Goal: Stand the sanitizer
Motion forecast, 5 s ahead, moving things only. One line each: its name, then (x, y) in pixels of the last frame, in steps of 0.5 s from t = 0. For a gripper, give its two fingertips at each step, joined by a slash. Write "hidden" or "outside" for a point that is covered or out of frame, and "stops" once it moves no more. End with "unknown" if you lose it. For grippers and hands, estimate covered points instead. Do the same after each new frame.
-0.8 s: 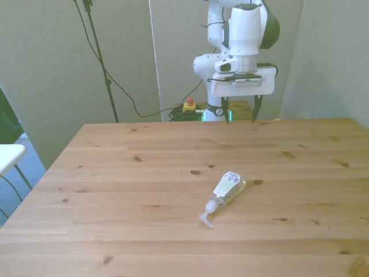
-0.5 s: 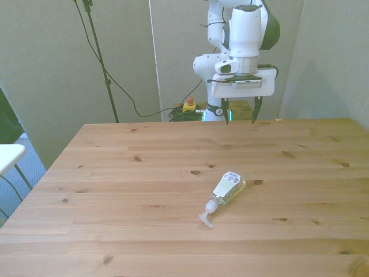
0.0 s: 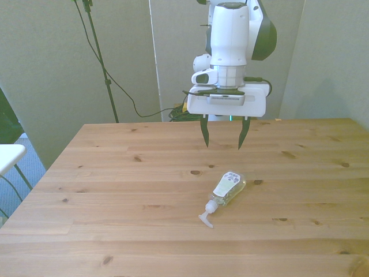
clear sanitizer pump bottle: (225, 193) (225, 193) (225, 193) (225, 193) (225, 193) (224, 192) (220, 192) (217, 194) (220, 198) (226, 198) (230, 198)
robot gripper: (208, 148)/(239, 150) (204, 172)/(238, 176) (192, 201)/(225, 211) (187, 209)/(219, 221) (190, 212)/(214, 223) (195, 214)/(209, 220) (197, 210)/(204, 214) (198, 195)/(205, 198) (207, 182)/(213, 184) (218, 178)/(225, 181) (225, 176)/(232, 179)

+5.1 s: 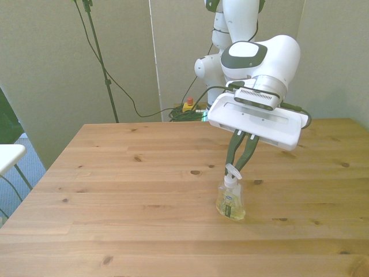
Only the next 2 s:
robot gripper: (225, 175)/(232, 178) (222, 172)/(238, 178) (214, 168)/(247, 182) (224, 159)/(257, 169) (234, 149)/(266, 155)

